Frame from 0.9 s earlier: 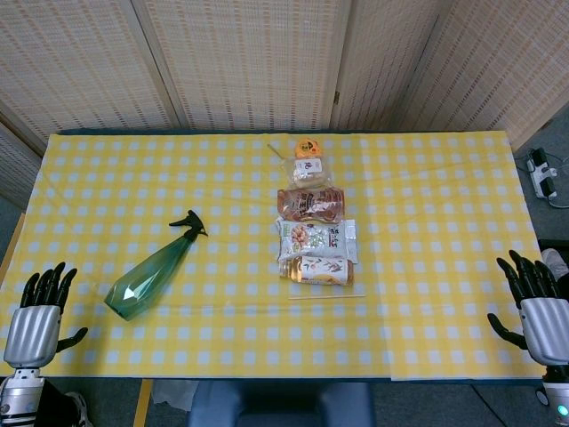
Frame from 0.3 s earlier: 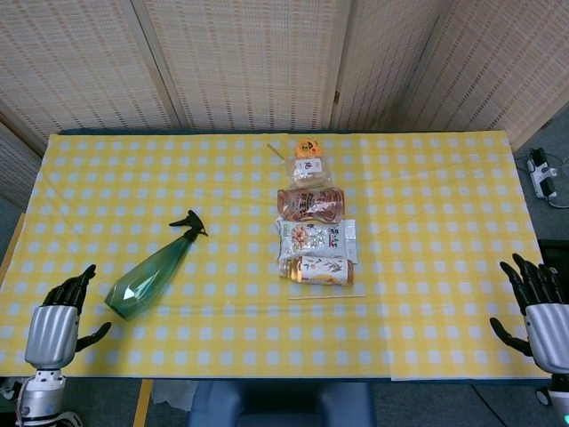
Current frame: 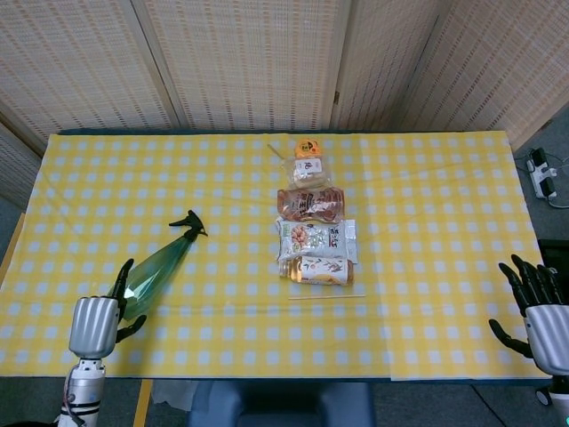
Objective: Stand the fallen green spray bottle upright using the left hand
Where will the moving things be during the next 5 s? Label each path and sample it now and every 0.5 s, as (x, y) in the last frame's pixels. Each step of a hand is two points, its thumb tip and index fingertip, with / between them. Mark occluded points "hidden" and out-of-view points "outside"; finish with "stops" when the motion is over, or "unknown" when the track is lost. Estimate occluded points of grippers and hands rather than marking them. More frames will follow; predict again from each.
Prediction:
green spray bottle: (153, 273) (153, 273) (148, 270) (135, 255) (132, 247) (132, 247) (132, 247) (131, 247) (129, 245) (123, 238) (116, 228)
left robot hand: (145, 317)/(132, 260) (148, 315)/(140, 260) (130, 311)/(122, 257) (103, 291)/(93, 237) (112, 273)/(99, 219) (175, 272)/(164, 229) (185, 256)/(178, 216) (178, 247)/(173, 210) (175, 238)/(168, 208) (167, 231)/(160, 202) (149, 223)/(137, 192)
right robot hand: (491, 320)/(500, 264) (495, 319)/(505, 262) (496, 317)/(506, 261) (497, 317)/(508, 261) (503, 317)/(517, 260) (506, 320)/(519, 261) (509, 316)/(524, 258) stops

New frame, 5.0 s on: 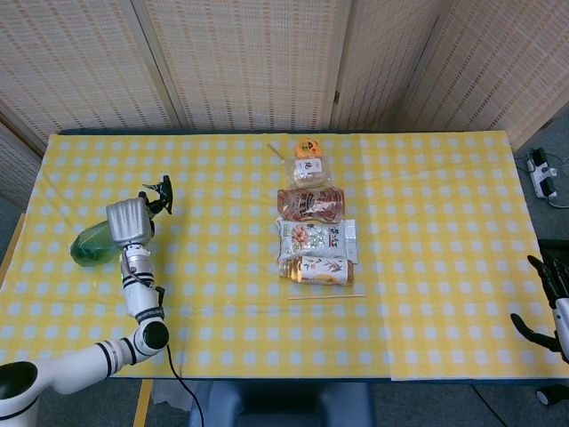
green spray bottle: (117, 229) (99, 215) (112, 232) (111, 230) (113, 229) (114, 231) (110, 229) stops
left robot hand: (153, 223)/(142, 192) (91, 215)/(64, 185) (98, 231)/(67, 207) (100, 229)/(70, 204) (102, 225)/(73, 201) (111, 232)/(76, 204) (114, 236)/(71, 201) (109, 236)/(65, 197) (97, 250)/(70, 213) (84, 284)/(69, 239) (76, 323)/(62, 263)
right robot hand: (512, 315)/(528, 256) (505, 318)/(519, 260) (506, 318)/(520, 260) (506, 319)/(520, 261) (508, 319)/(523, 260) (509, 319)/(525, 261) (509, 319)/(525, 261) (509, 321)/(523, 262) (502, 324)/(514, 264) (492, 327)/(501, 268) (483, 329)/(488, 271)

